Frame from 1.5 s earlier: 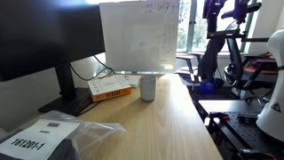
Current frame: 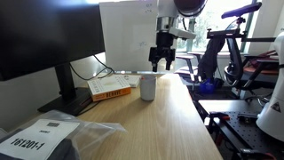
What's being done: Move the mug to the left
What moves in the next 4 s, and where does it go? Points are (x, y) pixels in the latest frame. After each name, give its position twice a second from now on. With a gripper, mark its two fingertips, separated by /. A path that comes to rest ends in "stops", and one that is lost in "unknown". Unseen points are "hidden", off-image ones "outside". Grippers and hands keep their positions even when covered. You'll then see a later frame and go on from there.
grey mug: (148, 88) (148, 88) (148, 88) (146, 88) (143, 89) (144, 95) (145, 102) (144, 104) (143, 104)
gripper: (167, 71)/(155, 72) (165, 76)/(150, 77) (160, 83)/(149, 83) (154, 86)/(152, 86) (152, 87)/(150, 87) (156, 96)/(153, 96) (156, 100)/(153, 100) (156, 100)/(149, 100) (160, 90)/(141, 89)

